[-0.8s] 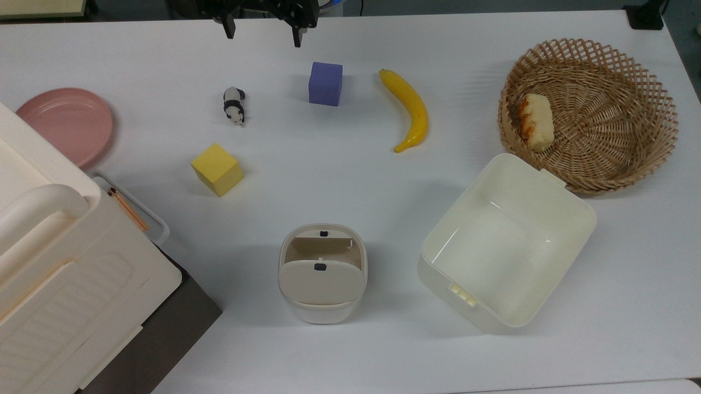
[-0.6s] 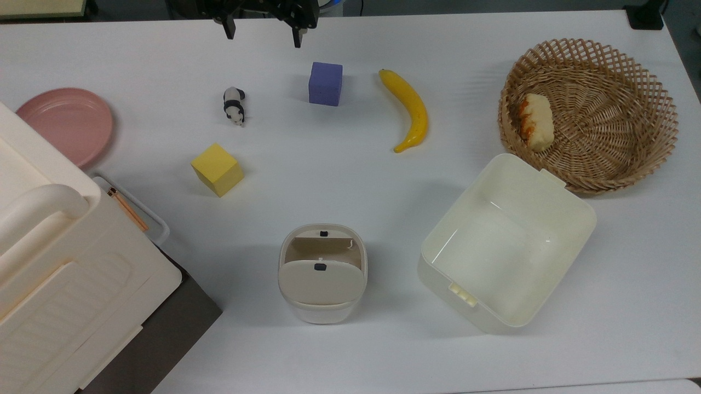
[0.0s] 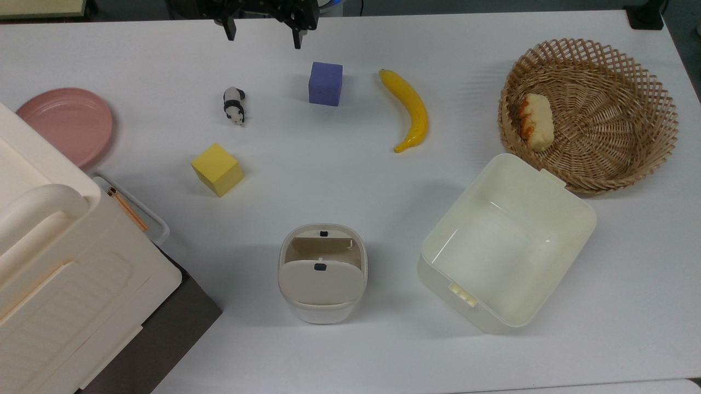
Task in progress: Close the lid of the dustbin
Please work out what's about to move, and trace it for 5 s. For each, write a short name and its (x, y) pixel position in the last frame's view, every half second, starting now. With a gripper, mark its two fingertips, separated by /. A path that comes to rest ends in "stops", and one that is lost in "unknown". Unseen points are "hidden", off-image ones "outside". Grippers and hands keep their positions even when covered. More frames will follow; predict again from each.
white dustbin lid: (322, 282) (322, 282) (322, 282) (322, 282) (322, 282) (322, 282) (322, 282) (322, 266) stops
gripper: (237, 39)/(297, 46) (250, 46)/(288, 49) (271, 55)/(272, 55) (285, 130)/(286, 130) (295, 219)/(296, 219) (292, 274)/(293, 274) (315, 282)/(316, 283) (312, 257)/(313, 257) (339, 247)/(340, 247) (341, 247)/(341, 247) (319, 189)/(324, 189)

